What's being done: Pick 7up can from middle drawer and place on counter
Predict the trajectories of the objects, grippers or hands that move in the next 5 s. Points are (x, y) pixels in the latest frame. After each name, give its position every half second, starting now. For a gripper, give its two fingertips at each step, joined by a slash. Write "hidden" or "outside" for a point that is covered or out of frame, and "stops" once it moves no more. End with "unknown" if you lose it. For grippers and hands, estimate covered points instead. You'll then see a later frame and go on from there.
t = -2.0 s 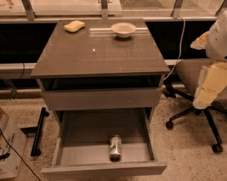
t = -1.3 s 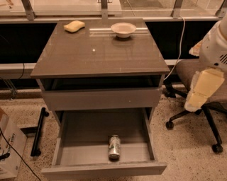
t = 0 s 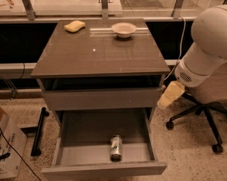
silver and green 7up can: (116, 147) (116, 147) (116, 147) (115, 147) (115, 147) (116, 147) (116, 147) (116, 147) (116, 147) (117, 148) (120, 149)
robot gripper with yellow fingers: (159, 106)/(183, 76) (144, 118)/(169, 93) (134, 125)/(162, 105) (128, 130)/(159, 114) (122, 131)/(155, 120) (118, 129)/(150, 125) (113, 127)/(145, 130) (109, 131)/(141, 136) (105, 136)/(136, 142) (105, 141)/(132, 147) (113, 147)/(129, 148)

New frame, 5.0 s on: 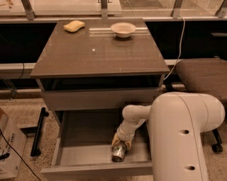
silver and green 7up can: (120, 149) (121, 148) (129, 145) (143, 135) (162, 113) (181, 91) (190, 75) (182, 71) (159, 59) (140, 52) (127, 49)
robot gripper with yellow fingers: (113, 147)/(129, 148) (113, 146)/(129, 148) (121, 142)/(136, 144) (134, 133)/(146, 132) (151, 112)/(161, 107) (167, 90)/(176, 82) (176, 74)/(184, 65) (167, 70)/(176, 62) (146, 57)/(155, 51) (129, 50)/(137, 45) (116, 46)/(124, 41)

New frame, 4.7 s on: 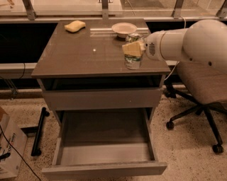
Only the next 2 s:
silver and green 7up can: (134, 51) (123, 47) (119, 47) (117, 46) (112, 41)
robot gripper with yellow fingers: (123, 49)/(131, 43) (113, 45)/(121, 40) (108, 43)/(117, 38) (105, 44)/(116, 37) (100, 47)/(114, 34)

